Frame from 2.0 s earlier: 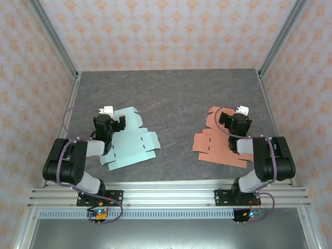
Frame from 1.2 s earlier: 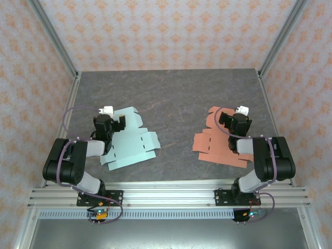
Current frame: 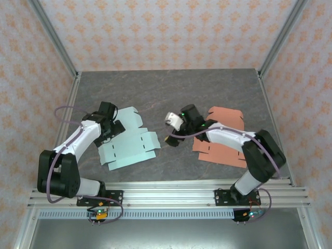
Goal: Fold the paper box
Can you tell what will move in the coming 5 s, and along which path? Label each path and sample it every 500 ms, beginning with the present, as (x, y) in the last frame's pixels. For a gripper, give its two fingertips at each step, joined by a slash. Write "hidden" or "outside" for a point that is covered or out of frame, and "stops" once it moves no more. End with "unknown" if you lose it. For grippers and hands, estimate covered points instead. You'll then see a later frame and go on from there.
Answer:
light blue paper box: (128, 140) (129, 141) (129, 140) (130, 139) (131, 135) (136, 117) (148, 106) (158, 102) (169, 103) (167, 109) (162, 115)
robot's left gripper: (102, 141)/(119, 131) (109, 150)/(126, 141) (110, 150)/(126, 141) (111, 149)/(127, 140) (115, 134)/(131, 124) (79, 92)/(96, 78) (112, 83)/(130, 85) (129, 92)/(143, 109) (126, 85)/(142, 101) (136, 84)/(149, 100) (144, 90)/(148, 97)
robot's right gripper: (167, 139)/(174, 123) (161, 155)/(163, 137) (158, 148)/(159, 132) (156, 144)/(155, 133) (158, 136)/(158, 134) (161, 109)/(162, 108) (172, 98)/(172, 98) (183, 109)/(184, 109) (187, 117)/(187, 117) (193, 123)/(193, 123) (195, 126)/(195, 126)

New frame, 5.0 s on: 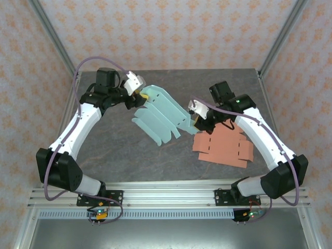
light blue paper box: (162, 115) (166, 113) (162, 90) (167, 101) (172, 107) (176, 111) (179, 115) stops
flat orange paper box blank: (224, 138) (224, 138) (224, 138) (224, 138) (224, 138) (226, 143) (229, 148) stops
robot's left gripper: (143, 90)/(148, 97) (147, 97)/(147, 97) (142, 87)/(142, 87) (148, 97)/(148, 97) (152, 101)/(152, 101) (157, 112)/(158, 112) (160, 109)/(160, 109) (155, 107)/(155, 107) (140, 106)/(146, 107) (136, 106)/(141, 107) (152, 111)/(156, 112)
robot's right gripper: (195, 126)/(195, 126) (193, 121)/(197, 114) (201, 108)/(214, 101) (158, 108)/(171, 102) (163, 110)/(172, 110) (170, 112)/(180, 115) (180, 89)/(184, 102) (175, 89)/(177, 94) (173, 97)/(174, 97) stops

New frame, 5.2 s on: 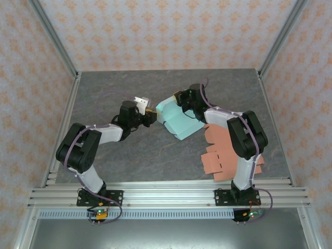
light blue paper box: (181, 115) (183, 117) (186, 120) (183, 113) (179, 108) (175, 109) (173, 109) (174, 110) (174, 110) (171, 111) (169, 113)
robot's left gripper: (154, 112)/(157, 114) (163, 113)/(166, 115) (165, 115)/(170, 118) (162, 115)/(167, 117) (160, 113)/(165, 115) (156, 112)/(161, 113) (144, 111)/(150, 113) (155, 109)/(160, 112) (159, 110)/(164, 113) (151, 118)/(156, 120) (155, 112)/(158, 113)
robot's right gripper: (174, 96)/(174, 96) (174, 98)/(174, 99) (178, 100)/(178, 102) (175, 96)/(175, 98) (171, 95)/(171, 96) (165, 97)/(165, 97) (164, 98)/(164, 98) (164, 99)/(164, 99) (165, 100)/(165, 100) (160, 100)/(160, 100) (159, 101)/(159, 101)

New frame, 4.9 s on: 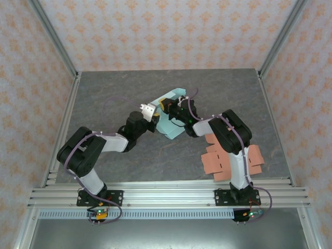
light blue paper box: (169, 113) (168, 116) (170, 116) (172, 117) (173, 121) (174, 120) (174, 120) (175, 121) (175, 121) (174, 121) (171, 123)
robot's left gripper: (155, 112)/(158, 114) (152, 111)/(154, 112) (152, 110)/(156, 111) (149, 114)/(155, 115) (144, 118)/(151, 120) (153, 118)/(160, 120) (153, 118)/(160, 120) (153, 117)/(160, 119) (153, 117)/(160, 118) (153, 118)/(156, 118) (154, 116)/(154, 116)
robot's right gripper: (160, 101)/(160, 101) (157, 103)/(157, 103) (160, 104)/(160, 104) (163, 104)/(163, 104) (161, 109)/(161, 109) (162, 108)/(162, 108) (162, 108)/(162, 108) (163, 109)/(163, 109) (162, 110)/(162, 110) (163, 111)/(163, 111) (163, 106)/(166, 112)

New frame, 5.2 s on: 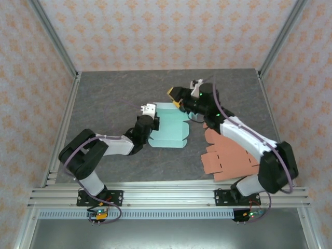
light blue paper box: (170, 124) (170, 128) (169, 140) (167, 143) (167, 141) (168, 141) (168, 141) (169, 142) (161, 131) (159, 125) (161, 125)
robot's left gripper: (153, 111)/(153, 111) (158, 110)/(159, 110) (160, 125)/(160, 125) (159, 123)/(161, 125) (159, 124)/(160, 124) (160, 124)/(161, 124) (157, 121)/(160, 123) (159, 121)/(159, 121) (148, 115)/(149, 115) (146, 111)/(147, 111) (151, 112)/(151, 112)
robot's right gripper: (168, 93)/(172, 99) (178, 86)/(186, 88) (167, 117)/(174, 117) (164, 121)/(169, 121) (163, 119)/(170, 119) (162, 119)/(169, 118) (163, 119)/(169, 119) (163, 122)/(171, 121) (189, 112)/(198, 107) (192, 115)/(198, 107) (177, 122)/(180, 114)

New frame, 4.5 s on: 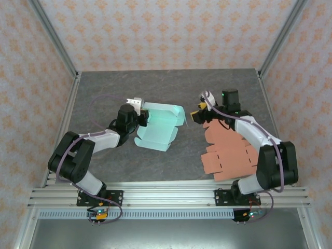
robot's right gripper: (191, 114)/(198, 107) (177, 122)/(180, 114) (181, 125)/(185, 115) (189, 119)/(193, 111) (179, 121)/(181, 116) (172, 118)/(176, 114) (173, 108)/(176, 107) (175, 105)/(176, 104) (173, 107)/(181, 105) (179, 108)/(187, 103) (181, 123)/(187, 110)

